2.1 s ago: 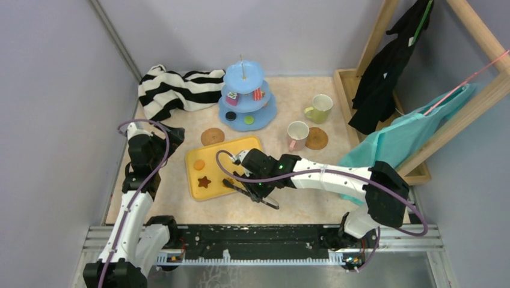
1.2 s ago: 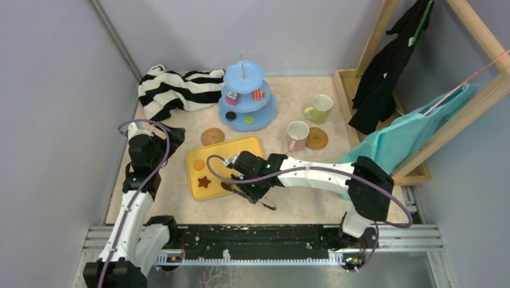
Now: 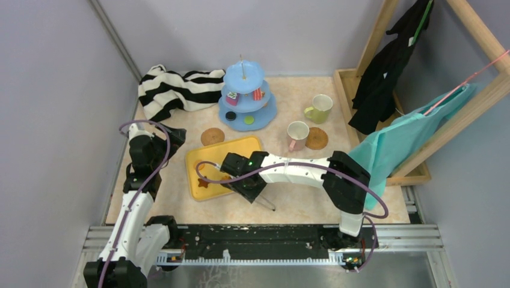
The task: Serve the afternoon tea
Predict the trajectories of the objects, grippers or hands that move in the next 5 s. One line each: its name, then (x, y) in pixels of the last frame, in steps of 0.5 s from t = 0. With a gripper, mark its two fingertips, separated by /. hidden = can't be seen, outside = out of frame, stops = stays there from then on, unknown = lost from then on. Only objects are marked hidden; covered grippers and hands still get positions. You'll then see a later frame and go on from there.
metal tongs with black tips: (246, 193) (245, 191) (246, 188) (247, 175) (252, 144) (264, 102) (266, 83) (264, 81) (262, 86) stops
orange swirl cookie: (224, 178) (222, 177) (223, 174) (226, 158) (233, 121) (253, 75) (257, 57) (255, 56) (253, 62) stops
robot's right gripper: (251, 200)/(257, 194) (251, 197)/(254, 193) (251, 194)/(254, 190) (251, 182)/(255, 178) (247, 150)/(251, 147) (264, 111)/(269, 109) (265, 94)/(269, 93) (263, 89)/(267, 88) (260, 95)/(265, 95) stops

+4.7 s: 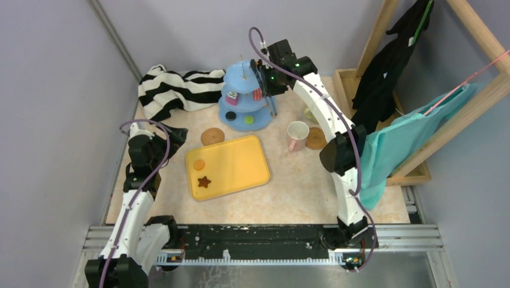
metal tongs with black tips: (264, 85) (262, 89) (262, 89) (262, 97) (263, 119) (259, 137) (248, 149) (237, 161) (229, 169) stops
orange swirl cookie: (256, 62) (253, 69) (252, 72) stops
robot's left gripper: (173, 142)/(186, 129) (174, 142)/(186, 129) (174, 142)/(186, 129) (174, 143)/(186, 129) (174, 143)/(186, 130) (174, 145)/(187, 131) (173, 148)/(186, 133) (172, 147)/(183, 133) (168, 143)/(180, 128) (162, 128)/(176, 115) (161, 130)/(175, 117)
robot's right gripper: (264, 96)/(268, 95) (261, 100)/(265, 99) (259, 100)/(266, 99) (260, 96)/(264, 96) (268, 101)/(272, 100) (251, 158)/(255, 155) (245, 179)/(248, 176) (228, 182)/(245, 168) (228, 169)/(246, 153) (222, 157)/(238, 142) (226, 163)/(241, 151)

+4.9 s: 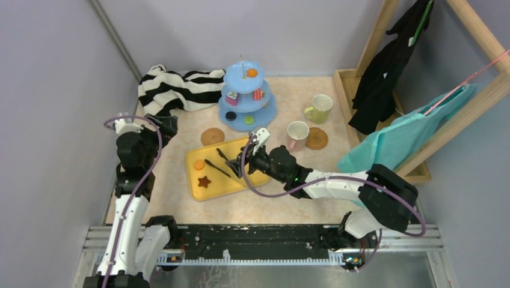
metal tongs with black tips: (229, 169) (229, 169) (230, 169) (230, 169) (231, 171) (230, 177) (228, 184) (227, 191) (226, 196) stops
robot's right gripper: (226, 161)/(240, 148) (232, 173)/(246, 161) (232, 182)/(243, 170) (233, 179)/(241, 170) (235, 178)/(239, 173) (233, 180)/(236, 174) (233, 194)/(236, 187) (233, 199)/(238, 191) (232, 198)/(237, 189) (236, 209)/(243, 193) (236, 208)/(242, 195)

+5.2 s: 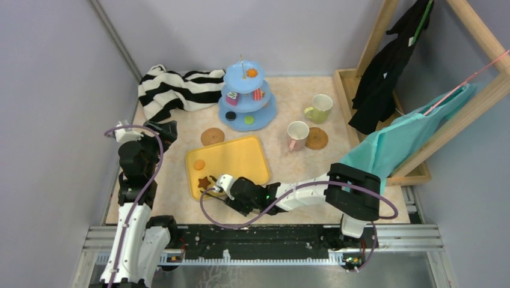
metal tongs with black tips: (228, 198) (228, 199) (219, 193) (222, 192) (221, 190) (221, 189) (222, 189) (222, 188) (226, 178) (237, 138) (245, 101)
brown star cookie: (204, 182) (204, 182) (204, 182) (204, 182) (204, 182) (203, 181) (201, 179) (201, 176) (204, 163) (216, 117) (228, 79)
robot's right gripper: (236, 206)/(240, 198) (237, 207)/(240, 200) (228, 201)/(232, 194) (235, 203)/(239, 196) (233, 202)/(237, 194) (231, 199)/(236, 192) (232, 198)/(235, 194) (231, 196)/(234, 192) (234, 189)/(238, 184) (242, 150)/(247, 146) (246, 111)/(251, 109)

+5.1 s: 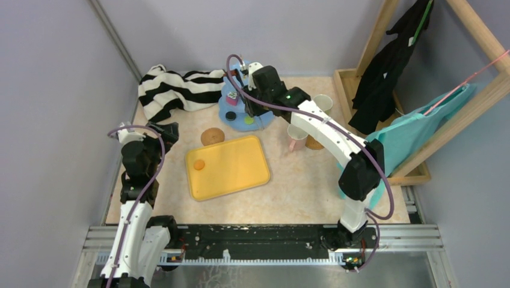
metal tongs with black tips: (245, 95) (246, 95) (247, 97) (249, 97) (249, 97) (249, 95) (249, 94) (250, 94) (240, 119) (226, 161) (224, 173)
robot's right gripper: (247, 110)/(251, 108) (246, 106)/(251, 104) (248, 107)/(253, 105) (248, 107)/(256, 104) (249, 107)/(256, 104) (248, 103)/(256, 100) (248, 102)/(256, 99) (249, 101)/(256, 98) (238, 118)/(244, 114) (231, 168)/(236, 163) (225, 180)/(231, 174)

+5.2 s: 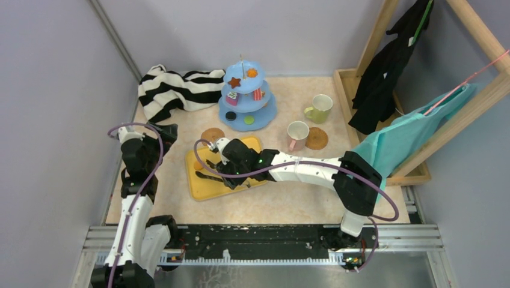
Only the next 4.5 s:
robot's right gripper: (225, 184)/(232, 177) (225, 185)/(231, 179) (220, 182)/(227, 176) (221, 181)/(226, 175) (216, 185)/(232, 168) (219, 178)/(235, 160) (212, 158)/(227, 146) (218, 178)/(232, 164) (218, 184)/(229, 172) (212, 182)/(223, 170)

